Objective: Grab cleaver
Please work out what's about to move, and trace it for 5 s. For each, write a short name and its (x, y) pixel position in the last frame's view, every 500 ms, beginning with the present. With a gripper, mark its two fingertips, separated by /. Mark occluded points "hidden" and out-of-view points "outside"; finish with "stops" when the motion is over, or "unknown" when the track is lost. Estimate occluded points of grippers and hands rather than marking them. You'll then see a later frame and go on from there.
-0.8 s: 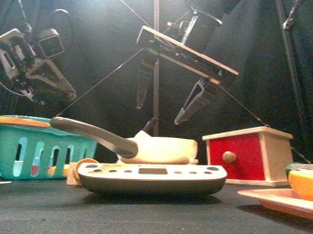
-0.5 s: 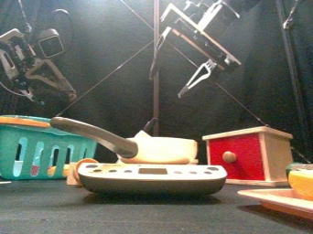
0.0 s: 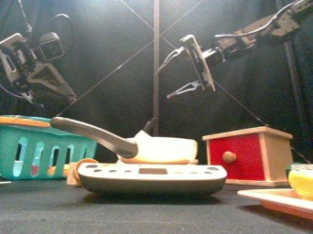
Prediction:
left gripper: (76, 100)/(73, 102) (73, 105)/(71, 107) (72, 107)/(69, 110) (71, 107)/(69, 110) (71, 107)/(69, 110) (71, 107)/(69, 110) (71, 110)/(69, 112) (70, 111)/(68, 114) (69, 113)/(67, 115) stops
right gripper: (156, 73)/(167, 97) (160, 88)/(170, 108) (163, 100)/(175, 120) (174, 102)/(189, 120) (175, 94)/(192, 106) (170, 85)/(185, 96) (159, 97)/(168, 109) (153, 109)/(161, 117) (149, 118)/(156, 124) (147, 123)/(153, 127) (147, 125)/(150, 127)

